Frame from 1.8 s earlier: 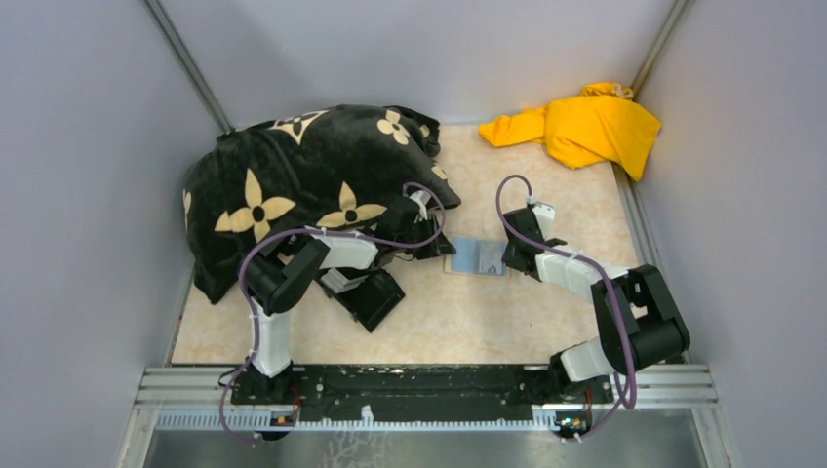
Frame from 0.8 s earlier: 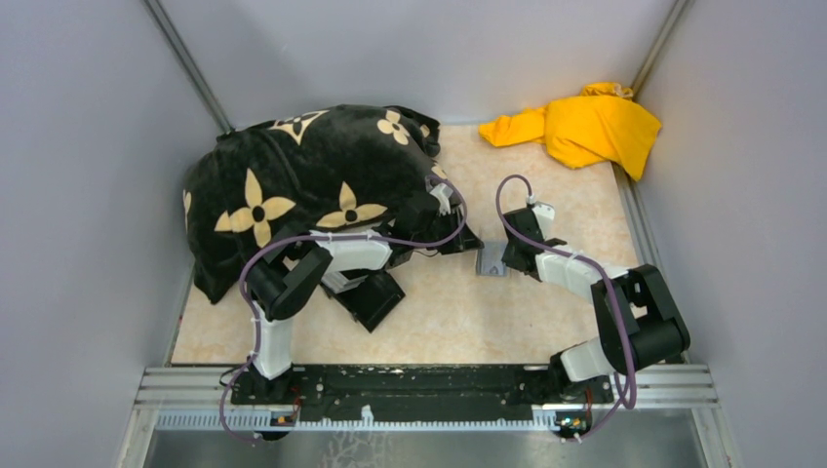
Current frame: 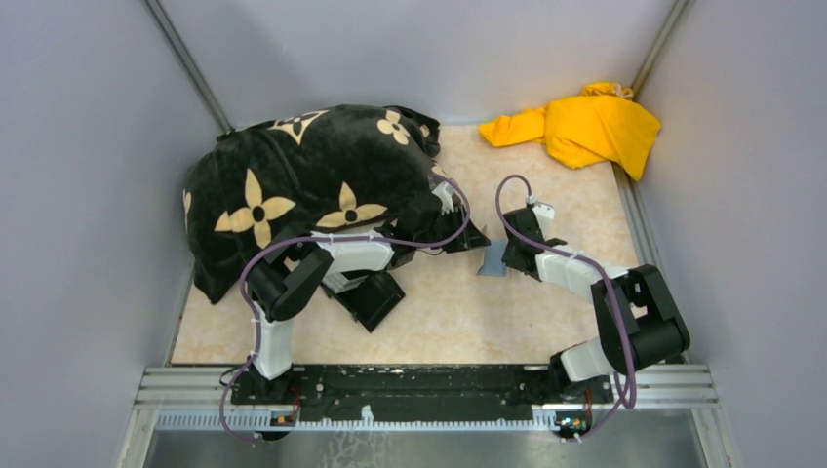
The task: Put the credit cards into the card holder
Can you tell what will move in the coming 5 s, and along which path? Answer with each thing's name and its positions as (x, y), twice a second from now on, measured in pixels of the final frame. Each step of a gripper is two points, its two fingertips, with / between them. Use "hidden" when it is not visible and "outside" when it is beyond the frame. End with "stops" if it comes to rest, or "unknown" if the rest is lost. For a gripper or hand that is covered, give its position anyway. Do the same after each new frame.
robot's left gripper: (483, 243)/(490, 242) (488, 247)/(492, 246) (487, 254)/(489, 254) (489, 267)/(491, 267) (492, 268)/(496, 267) (488, 262)/(492, 261) stops
robot's right gripper: (514, 258)/(516, 259) (513, 258)/(516, 259) (513, 258)/(516, 259) (513, 258)/(516, 259) (513, 258)/(515, 259) (513, 261)/(515, 262) (510, 251)/(522, 255) (520, 259)/(529, 263) (522, 264)/(530, 267) (523, 265)/(530, 268) (522, 258)/(529, 261)

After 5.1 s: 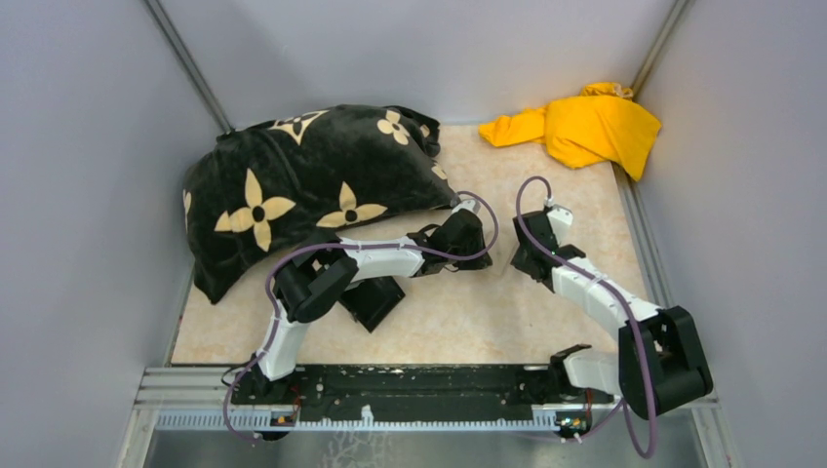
robot's right gripper: (522, 258)/(529, 262) (525, 259)/(528, 261) (522, 255)/(522, 256) (512, 250)/(512, 250) (505, 249)/(506, 249) stops

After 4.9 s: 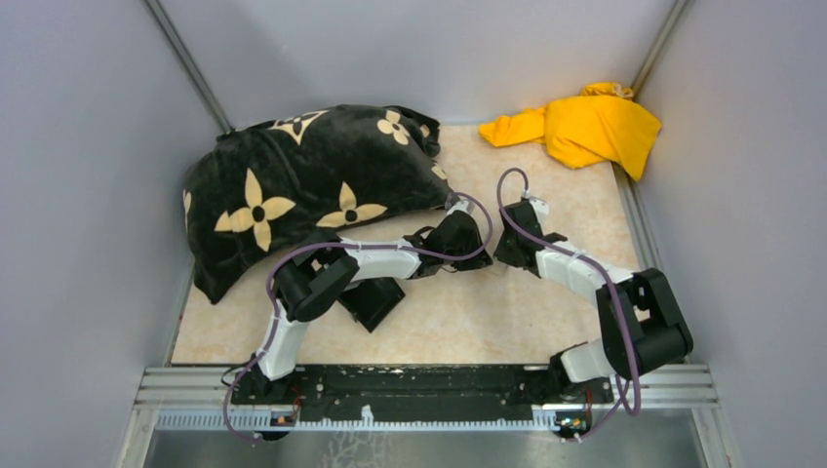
robot's left gripper: (488, 263)/(491, 262) (488, 263)/(491, 262) (488, 263)/(491, 263) (489, 262)/(492, 262) (488, 262)/(491, 262) (488, 262)/(491, 262) (488, 262)/(490, 262) (487, 263)/(490, 263) (484, 264)/(487, 263) (479, 269)/(481, 269) (467, 268)/(471, 268)

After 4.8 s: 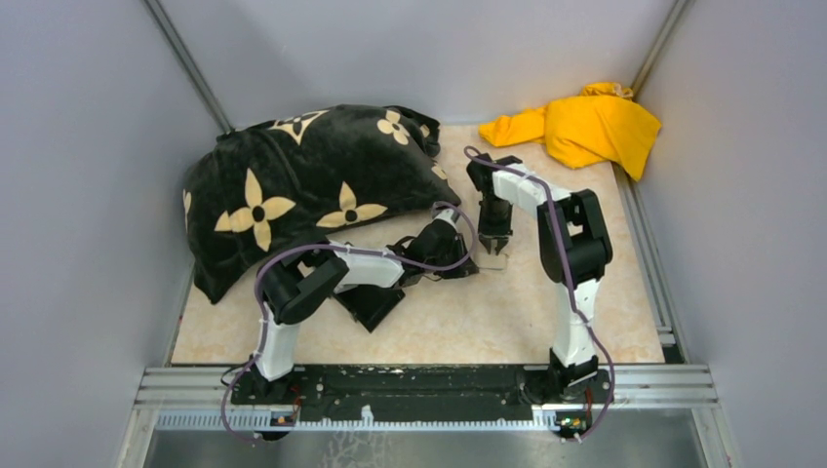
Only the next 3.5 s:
beige card holder with blue lining: (492, 251) (489, 244) (485, 237) stops
robot's left gripper: (471, 270)/(475, 269) (462, 267)/(466, 266) (455, 259)/(458, 258) (446, 251)/(450, 251) (447, 225)/(451, 225) (435, 215)/(450, 219) (383, 203)/(419, 208) (363, 193)/(398, 200)
robot's right gripper: (492, 252)/(498, 252) (485, 241)/(492, 242) (478, 233)/(486, 234) (479, 225)/(488, 227) (509, 230)/(512, 231) (529, 216)/(540, 220) (532, 211)/(562, 223) (532, 214)/(564, 226)

